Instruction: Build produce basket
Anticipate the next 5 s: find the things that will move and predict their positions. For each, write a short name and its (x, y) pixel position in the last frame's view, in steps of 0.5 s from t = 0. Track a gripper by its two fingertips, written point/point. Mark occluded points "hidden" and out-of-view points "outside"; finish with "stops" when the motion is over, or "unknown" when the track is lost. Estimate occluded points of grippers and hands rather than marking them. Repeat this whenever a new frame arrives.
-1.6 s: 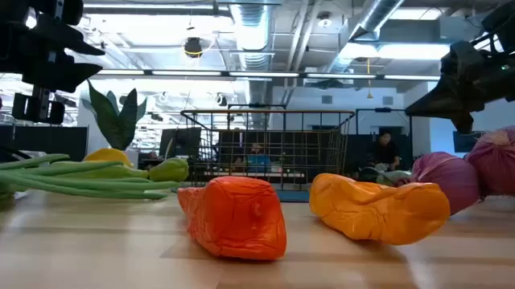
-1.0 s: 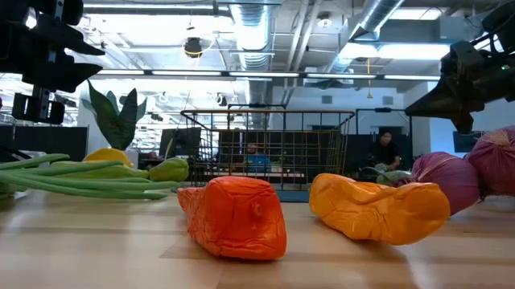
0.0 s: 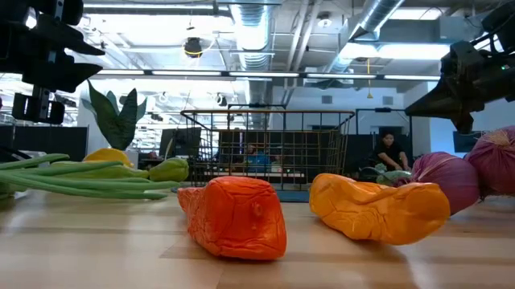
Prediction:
robot's left gripper: (100, 57)/(98, 68) (112, 57)/(109, 68) (115, 18)/(114, 28) (115, 0)/(115, 9) (114, 4)/(106, 1) (123, 28)/(117, 19) (135, 35)/(134, 28) (128, 11)/(127, 4) (127, 13)/(127, 8) (128, 20)/(128, 15) (129, 23)/(129, 19)
robot's right gripper: (403, 113)/(403, 115) (403, 113)/(403, 115) (403, 112)/(403, 114) (402, 112)/(403, 114) (402, 112)/(403, 114) (402, 112)/(403, 115) (402, 112)/(403, 114) (402, 112)/(403, 115) (398, 96)/(398, 99) stops

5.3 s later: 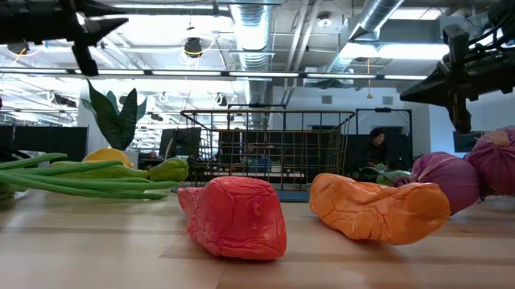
yellow star fruit: (107, 165) (107, 165) (107, 165) (107, 165) (107, 165) (107, 165) (107, 165) (107, 165) (107, 165) (112, 162) (136, 131)
robot's left gripper: (128, 13)/(127, 8) outside outside outside outside (144, 1)/outside (123, 72)/(121, 74) (121, 124)/(120, 124) (117, 143)/(115, 145) (109, 167)/(103, 168) (137, 126)/(137, 126)
robot's right gripper: (398, 97)/(398, 99) (398, 97)/(398, 99) (398, 97)/(398, 99) (398, 97)/(398, 99) (398, 100)/(399, 102) (398, 99)/(399, 101) (398, 98)/(398, 100) (407, 57)/(407, 62) (418, 37)/(418, 48) stops

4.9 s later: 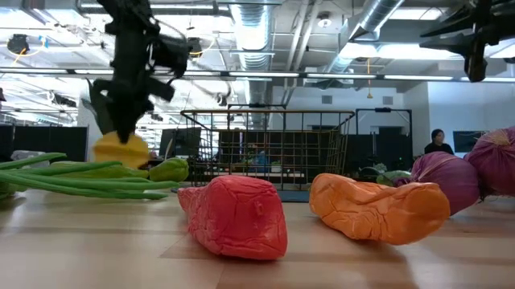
yellow star fruit: (121, 150) (197, 56) (247, 78) (241, 109) (236, 134) (236, 134) (235, 141) (245, 159) (252, 167) stops
robot's left gripper: (129, 140)/(129, 140) (198, 45)/(198, 45) (247, 74)/(247, 74) (237, 124)/(237, 124) (237, 127)/(237, 127) (238, 126)/(238, 126) (235, 127)/(235, 127) (228, 122)/(228, 121) (188, 37)/(188, 32) (132, 53)/(132, 50) (134, 98)/(134, 95)
robot's right gripper: (417, 36)/(417, 47) (417, 37)/(417, 48) (417, 37)/(417, 48) (418, 42)/(418, 52) (418, 45)/(419, 55) (418, 44)/(419, 55) (418, 44)/(419, 54) (418, 37)/(418, 48) (428, 12)/(427, 24) stops

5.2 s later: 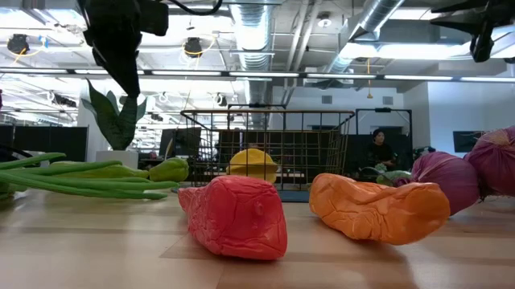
robot's left gripper: (136, 98)/(137, 95) (131, 100)/(132, 96) (125, 135)/(122, 133) (144, 138)/(144, 136) (144, 139)/(144, 137) (90, 165)/(87, 166) (95, 165)/(92, 166) (110, 158)/(98, 158) (110, 158)/(100, 158) (100, 157)/(83, 155) (118, 161)/(96, 159)

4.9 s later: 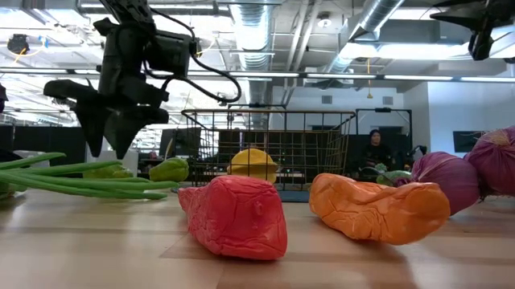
long light green gourd: (107, 173) (93, 172) (123, 125) (154, 78) (230, 24) (242, 91) (247, 131) (250, 139) (252, 140) (248, 142) (243, 155)
robot's left gripper: (119, 159)/(97, 157) (103, 175)/(79, 174) (105, 172)/(98, 172) (156, 74)/(152, 72) (228, 32)/(227, 31) (243, 112)/(242, 112) (240, 130)/(240, 131) (246, 141)/(247, 142) (247, 140)/(249, 140) (242, 143)/(244, 143) (239, 143)/(244, 144)

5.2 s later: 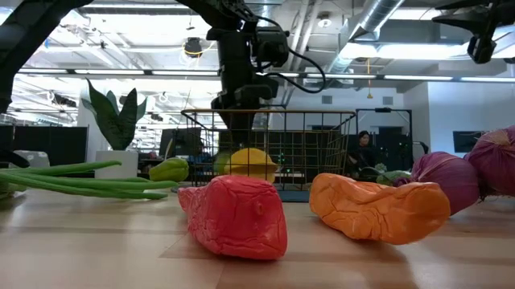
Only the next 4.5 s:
long light green gourd: (241, 164) (243, 172) stops
small green vegetable: (397, 180) (397, 180) (397, 180) (397, 180) (397, 180) (397, 180) (397, 180) (397, 180) (398, 181) (401, 169)
robot's left gripper: (240, 143)/(247, 144) (247, 108)/(251, 106) (231, 33)/(234, 29) (156, 0)/outside (131, 17)/(135, 13) (135, 13)/(139, 9) stops
robot's right gripper: (434, 8)/(430, 21) (431, 19)/(429, 31) (438, 80)/(445, 85) (413, 115)/(421, 116) (405, 146)/(413, 146) (407, 143)/(416, 144) (413, 145)/(433, 146) (389, 167)/(412, 163) (392, 191)/(413, 184) (406, 182)/(415, 179)

